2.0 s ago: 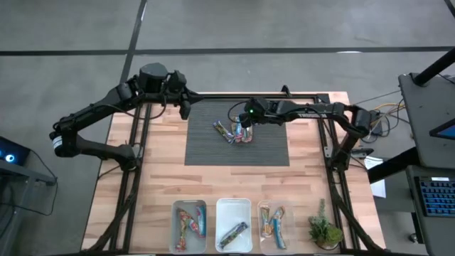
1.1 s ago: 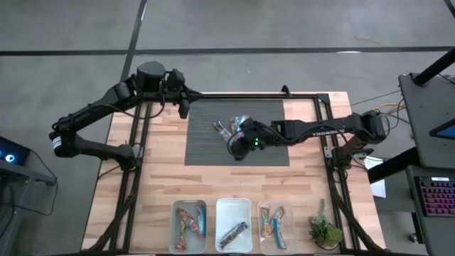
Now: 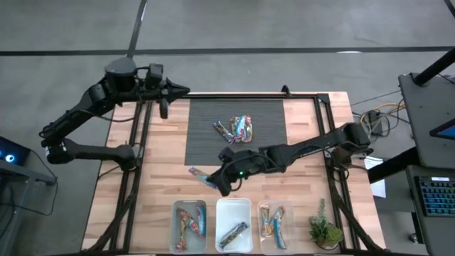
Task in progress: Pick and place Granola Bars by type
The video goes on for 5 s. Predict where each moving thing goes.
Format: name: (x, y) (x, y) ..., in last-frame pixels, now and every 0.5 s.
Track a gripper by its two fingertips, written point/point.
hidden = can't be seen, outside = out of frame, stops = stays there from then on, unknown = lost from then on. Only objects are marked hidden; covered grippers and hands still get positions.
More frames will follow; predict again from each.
granola bar in dark purple wrapper: (203, 178) (190, 203) (210, 203) (219, 208) (224, 213) (229, 216) (231, 215) stops
robot's right gripper: (207, 180)/(208, 179) (194, 203)/(195, 201) (214, 202)/(215, 200) (223, 212)/(224, 211) (227, 217)/(229, 216) (230, 217)/(232, 216) (231, 217)/(233, 217) (231, 221)/(233, 221) stops

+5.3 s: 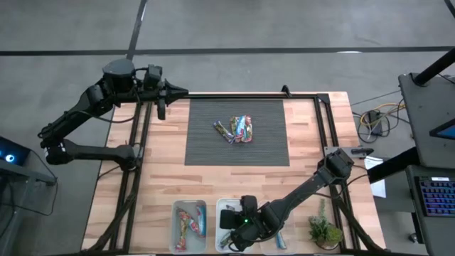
robot's right gripper: (232, 220)/(234, 220) (232, 220)/(234, 220) (228, 220)/(237, 221) (228, 220)/(238, 221) (232, 221)/(234, 221) (232, 221)/(232, 221) (237, 205)/(237, 205) (243, 191)/(243, 191) (262, 166)/(262, 166) (281, 144)/(281, 144) (296, 125)/(296, 125)

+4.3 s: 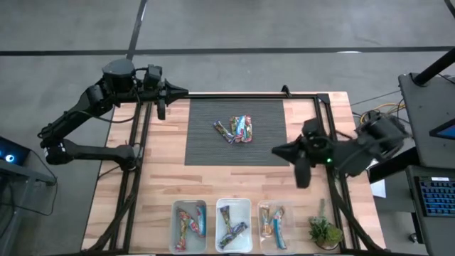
robot's left gripper: (188, 92)/(188, 92) (188, 92)/(188, 92) (189, 92)/(189, 92) (193, 92)/(193, 92) (193, 87)/(193, 87) (197, 82)/(197, 82) (197, 82)/(197, 82) (197, 82)/(197, 82) (197, 82)/(197, 82) (197, 83)/(197, 83) (202, 83)/(202, 83)
robot's right gripper: (273, 150)/(274, 150) (291, 134)/(291, 134) (305, 104)/(305, 104) (328, 81)/(328, 81) (338, 81)/(338, 81) (333, 87)/(333, 87) (313, 104)/(313, 104) (307, 109)/(307, 109) (299, 108)/(299, 108) (297, 114)/(297, 114) (299, 121)/(299, 121)

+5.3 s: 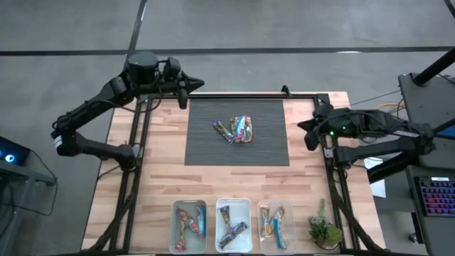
robot's left gripper: (204, 82)/(204, 83) (209, 83)/(209, 83) (208, 88)/(211, 94) (211, 106)/(212, 114) (218, 116)/(215, 124) (226, 123)/(222, 130) (227, 126)/(223, 132) (227, 128)/(223, 134) (224, 131)/(220, 137) (223, 131)/(220, 137) (221, 134)/(220, 137)

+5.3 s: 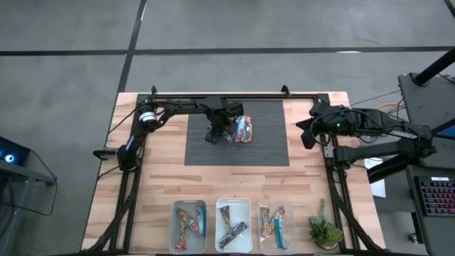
robot's left gripper: (221, 131)/(219, 134) (226, 125)/(225, 128) (227, 126)/(226, 129) (228, 123)/(227, 129) (228, 116)/(226, 126) (226, 107)/(223, 116) (224, 120)/(218, 127) (227, 121)/(220, 128) (230, 122)/(223, 128) (225, 113)/(223, 122) (229, 121)/(238, 123)

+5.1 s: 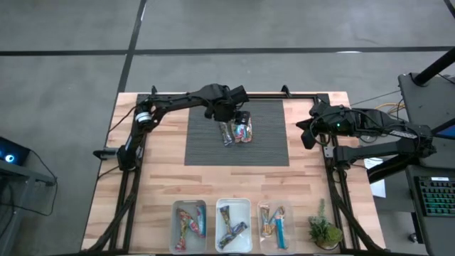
robot's left gripper: (228, 122)/(238, 123) (222, 117)/(232, 115) (217, 122)/(227, 120) (221, 124)/(230, 122) (218, 123)/(227, 120) (217, 125)/(226, 123) (217, 126)/(226, 123) stops

